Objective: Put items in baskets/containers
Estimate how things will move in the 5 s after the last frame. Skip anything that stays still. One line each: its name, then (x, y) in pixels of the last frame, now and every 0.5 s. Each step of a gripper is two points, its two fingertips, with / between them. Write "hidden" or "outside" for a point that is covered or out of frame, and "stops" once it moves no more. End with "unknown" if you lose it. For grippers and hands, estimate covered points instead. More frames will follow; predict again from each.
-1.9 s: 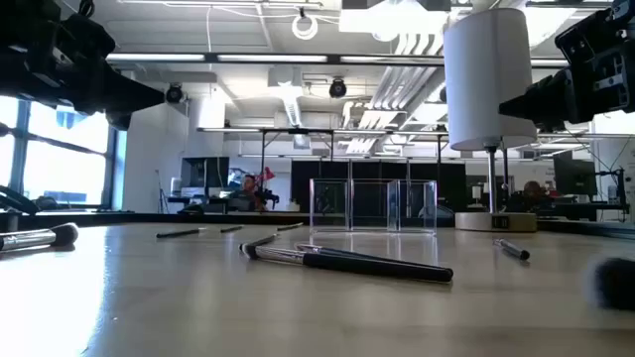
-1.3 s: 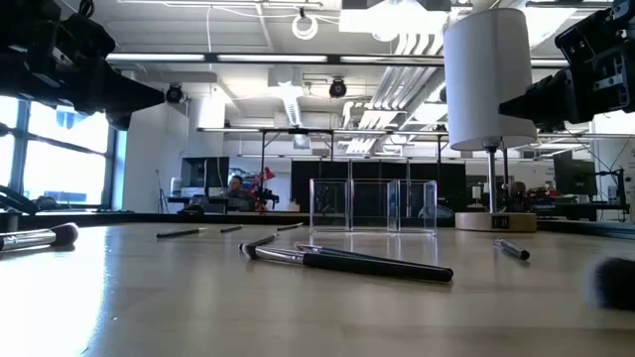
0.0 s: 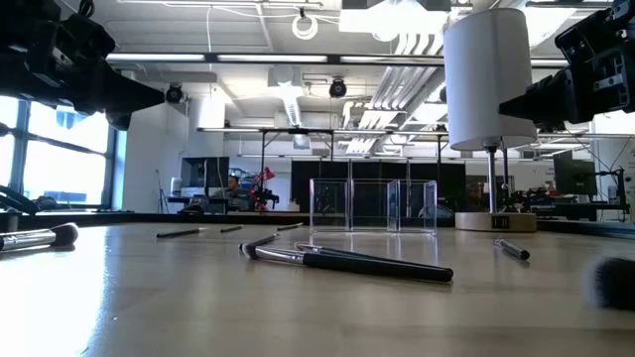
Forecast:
robot's right gripper: (500, 109)/(500, 109) (500, 109)/(500, 109) (500, 109)/(499, 109) (500, 109)/(500, 109) (500, 109)/(500, 109) (502, 101)/(502, 101) (455, 23)/(455, 23) (433, 83)/(433, 83) (494, 184)/(506, 184) (491, 236)/(509, 239) (491, 250)/(509, 252)

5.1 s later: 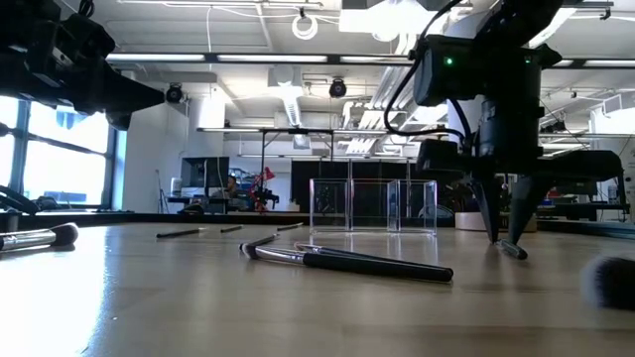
small black makeup brush: (511, 249) (495, 221) (416, 112) (410, 139) (408, 163) (407, 185) (407, 199) stops
robot's left gripper: (164, 99)/(164, 99) (164, 99)/(164, 99) (164, 99)/(164, 99) (164, 97)/(164, 97) (165, 97)/(164, 96) (165, 96)/(164, 96) (165, 96)/(164, 96) (165, 96)/(164, 96) (165, 88)/(165, 88) (204, 94)/(204, 94) (205, 169)/(207, 169)
robot's right gripper: (493, 251)/(508, 252) (473, 212)/(473, 212) (411, 80)/(411, 80) (401, 105)/(401, 105) (398, 125)/(398, 125) (395, 125)/(400, 127) (385, 104)/(390, 108) (376, 38)/(376, 39) (425, 76)/(425, 77) (503, 157)/(503, 157) (531, 146)/(531, 146)

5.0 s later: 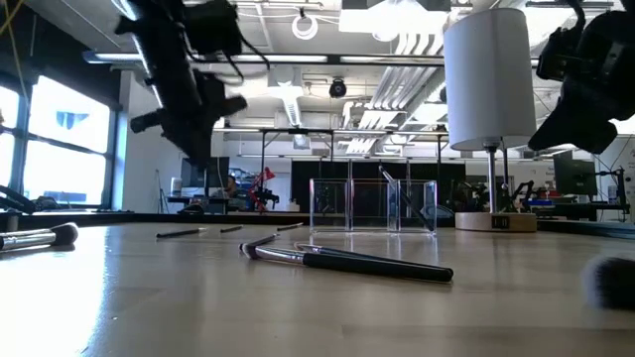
thin black makeup brush: (182, 233) (182, 233) (182, 233) (182, 233) (188, 222) (237, 174) (316, 142) (322, 177) (326, 197) stops
robot's left gripper: (205, 169)/(207, 169) (195, 213)/(210, 212) (204, 217)/(218, 217) (197, 234)/(210, 234) (202, 227)/(202, 227) (268, 132)/(269, 132) (320, 98)/(320, 98) (328, 102)/(328, 101) (333, 86)/(333, 86) (256, 123)/(256, 123) (180, 107)/(180, 107)
robot's right gripper: (531, 146)/(531, 146) (531, 135)/(531, 135) (523, 129)/(523, 129) (523, 129)/(523, 129) (523, 130)/(523, 130) (523, 130)/(523, 130) (523, 128)/(523, 128) (523, 128)/(523, 128) (521, 125)/(521, 125) (484, 111)/(484, 111) (615, 153)/(619, 153)

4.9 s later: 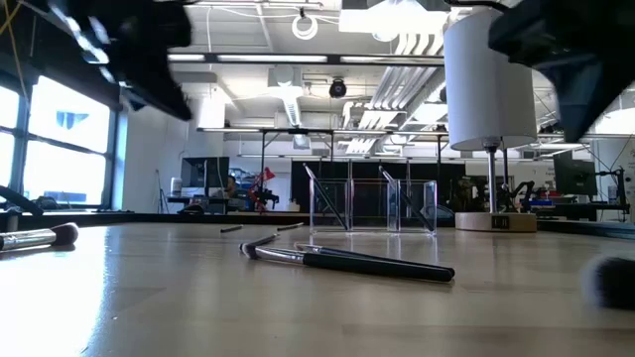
slim black makeup brush: hidden hidden hidden (607, 225) (416, 115) (358, 129) (362, 174) (379, 188) stops
robot's left gripper: (191, 115)/(191, 115) (161, 86)/(161, 86) (157, 90)/(157, 90) (158, 91)/(158, 91) (173, 75)/(173, 75) (183, 72)/(183, 72) (185, 74)/(185, 74) (184, 80)/(186, 68) (172, 115)/(181, 100) (77, 204)/(103, 196) (38, 249)/(72, 249)
robot's right gripper: (573, 143)/(573, 143) outside outside (559, 222)/(562, 222) (391, 80)/(392, 80) (342, 98)/(343, 98) (351, 134)/(355, 137) (364, 106)/(370, 111) (465, 126)/(467, 128) (531, 135)/(533, 136) (551, 141)/(552, 142)

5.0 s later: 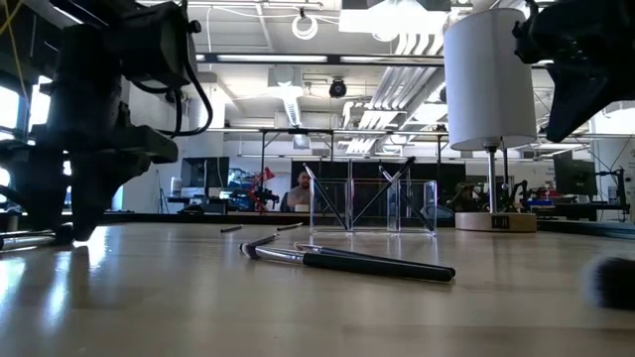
thick makeup brush with silver ferrule: (32, 238) (34, 238) (285, 98) (353, 97) (371, 159) (386, 189) stops
robot's left gripper: (38, 249)/(72, 249) (90, 248)/(92, 248) (321, 64)/(321, 64) (368, 59)/(368, 59) (388, 113)/(388, 112) (381, 134)/(385, 132) (374, 91)/(377, 86) (326, 114)/(326, 114) (180, 130)/(180, 130) (123, 103)/(123, 103) (110, 103)/(110, 103)
robot's right gripper: (551, 141)/(552, 142) (543, 139)/(543, 140) (529, 185)/(529, 185) (476, 170)/(476, 170) (458, 156)/(458, 156) (459, 157)/(459, 157) (468, 167)/(468, 167) (459, 154)/(459, 154) (374, 103)/(374, 103) (313, 152)/(315, 153) (303, 221)/(317, 222)

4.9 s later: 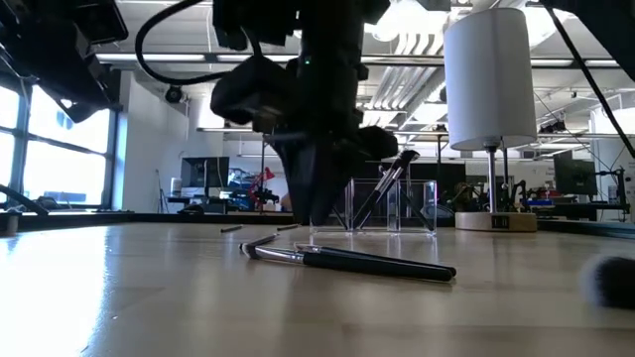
long fine-tipped black brush: (374, 259) (374, 259) (400, 211) (426, 163) (458, 129) (466, 143) (410, 151) (409, 179) (404, 194) stops
robot's left gripper: (111, 102)/(111, 102) (106, 109)/(106, 109) (103, 110)/(103, 110) (102, 109)/(102, 109) (126, 96)/(126, 96) (164, 87)/(164, 87) (187, 68)/(187, 68) (207, 79)/(213, 69) (256, 117)/(268, 108) (248, 188)/(262, 185) (242, 225)/(255, 225)
robot's right gripper: (303, 213)/(316, 215) (292, 228)/(306, 231) (300, 257)/(303, 257) (296, 173)/(297, 173) (405, 107)/(405, 107) (416, 88)/(416, 88) (400, 110)/(400, 110) (407, 121)/(408, 124) (423, 123)/(426, 128) (439, 142)/(443, 146) (440, 143)/(444, 146)

